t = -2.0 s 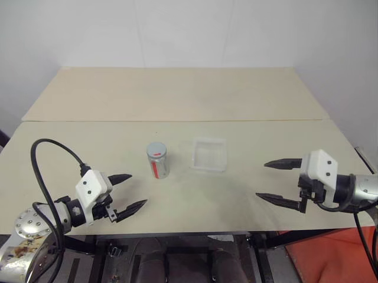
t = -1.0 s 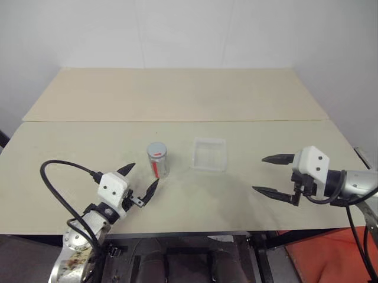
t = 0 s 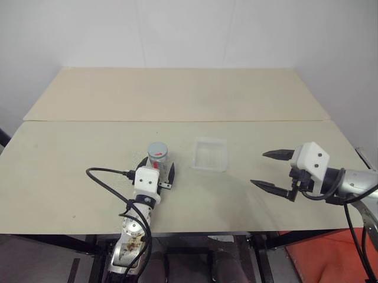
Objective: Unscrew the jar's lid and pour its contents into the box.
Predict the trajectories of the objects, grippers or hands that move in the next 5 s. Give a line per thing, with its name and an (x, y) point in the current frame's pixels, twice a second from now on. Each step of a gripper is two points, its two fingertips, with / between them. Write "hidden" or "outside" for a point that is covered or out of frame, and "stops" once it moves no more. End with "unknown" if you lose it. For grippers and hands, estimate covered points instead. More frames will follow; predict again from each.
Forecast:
silver jar with red stripe: (158, 162) (158, 162) (155, 160) (168, 150) (181, 152) (185, 151) (187, 153) (189, 158) (188, 158) (189, 155) (185, 145)
grey lid with red arrow: (157, 150) (157, 150) (154, 149) (169, 137) (182, 139) (186, 138) (188, 141) (191, 147) (191, 148) (191, 144) (186, 131)
left gripper: (149, 156)/(174, 162) (148, 152)/(171, 156) (146, 153)/(164, 153) (162, 140)/(180, 147) (174, 141)/(192, 151) (179, 141)/(196, 152) (180, 143)/(197, 156) (183, 148)/(200, 163) (182, 148)/(200, 162) (183, 145)/(201, 157) (178, 134)/(196, 146)
right gripper: (262, 154)/(250, 180) (263, 153)/(250, 179) (262, 152)/(249, 177) (209, 122)/(190, 143) (190, 121)/(169, 143) (185, 125)/(168, 144) (184, 129)/(172, 146) (181, 136)/(178, 157) (178, 137)/(187, 162) (194, 121)/(193, 153) (197, 116)/(174, 138)

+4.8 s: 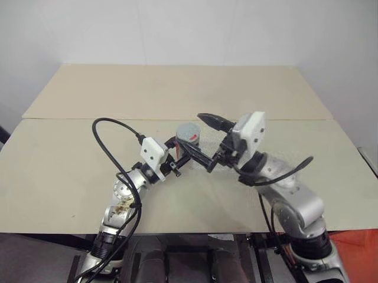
silver jar with red stripe: (187, 147) (182, 143) (182, 143) (182, 144) (187, 150) (190, 156) (190, 155) (190, 152) (188, 151) (187, 151) (185, 150)
grey lid with red arrow: (188, 133) (183, 129) (183, 130) (183, 130) (189, 138) (192, 144) (192, 143) (192, 141) (190, 140) (188, 139) (185, 138)
left gripper: (180, 136)/(197, 148) (175, 133)/(194, 142) (175, 133)/(193, 143) (175, 134)/(193, 144) (180, 140)/(199, 153) (183, 145)/(202, 159) (183, 145)/(201, 158) (182, 143)/(201, 156) (181, 142)/(199, 155) (180, 141)/(197, 154) (178, 141)/(196, 152)
right gripper: (197, 115)/(177, 139) (196, 117)/(171, 137) (191, 115)/(167, 133) (187, 116)/(167, 131) (185, 125)/(177, 145) (182, 133)/(186, 156) (187, 126)/(183, 153) (191, 114)/(169, 141) (194, 117)/(173, 143) (198, 121)/(176, 144) (204, 121)/(183, 143)

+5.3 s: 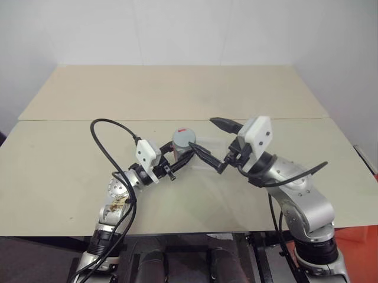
grey lid with red arrow: (184, 138) (188, 140) (187, 142) (182, 139) (183, 140) (188, 141) (188, 141) (188, 141) (188, 141) (188, 139) (190, 129)
right gripper: (210, 119)/(188, 142) (184, 116)/(164, 139) (191, 123)/(172, 146) (208, 126)/(191, 152) (206, 130)/(191, 158) (186, 121)/(169, 147) (187, 120)/(169, 145) (193, 125)/(176, 150) (192, 128)/(176, 151) (191, 128)/(178, 146) (194, 118)/(178, 136)

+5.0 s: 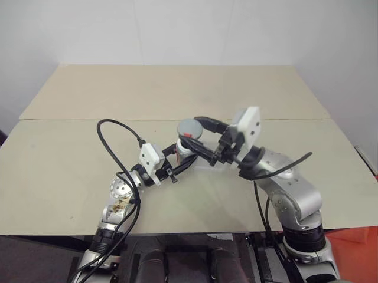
silver jar with red stripe: (187, 152) (185, 150) (185, 152) (184, 132) (189, 125) (195, 120) (200, 116) (201, 122) (210, 120) (208, 120) (193, 110)
grey lid with red arrow: (190, 129) (247, 135) (251, 181) (253, 182) stops
left gripper: (180, 143)/(198, 154) (178, 141)/(197, 152) (178, 143)/(196, 153) (177, 123)/(194, 134) (187, 116)/(197, 129) (197, 111)/(199, 126) (207, 105)/(201, 123) (204, 115)/(209, 127) (216, 117)/(222, 123) (214, 119)/(219, 124) (195, 105)/(204, 114)
right gripper: (194, 118)/(178, 136) (250, 127)/(235, 137) (255, 174)/(241, 183) (260, 149)/(239, 162) (256, 147)/(235, 162) (254, 147)/(233, 163) (252, 147)/(230, 165) (251, 149)/(229, 166) (249, 150)/(228, 167) (249, 155)/(229, 172) (246, 160)/(226, 177)

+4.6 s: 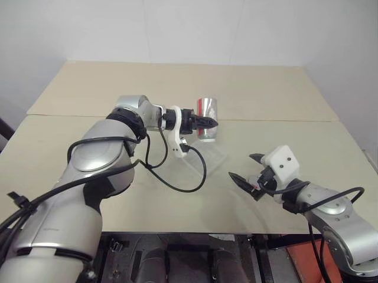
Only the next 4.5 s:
silver jar with red stripe: (207, 120) (190, 108) (181, 90) (175, 89) (169, 89) (156, 98) (154, 120) (152, 142) stops
left gripper: (213, 118)/(219, 124) (191, 102)/(200, 112) (182, 77)/(187, 96) (173, 79)/(182, 93) (163, 82)/(178, 89) (146, 94)/(167, 96) (145, 116)/(164, 116) (144, 137)/(161, 137) (141, 138)/(164, 142) (123, 165)/(144, 177)
right gripper: (249, 156)/(228, 172) (245, 161)/(225, 178) (242, 165)/(223, 182) (243, 165)/(224, 182) (244, 165)/(224, 183) (244, 163)/(224, 181) (241, 163)/(223, 181) (239, 163)/(221, 181) (239, 161)/(221, 179) (243, 166)/(228, 187)

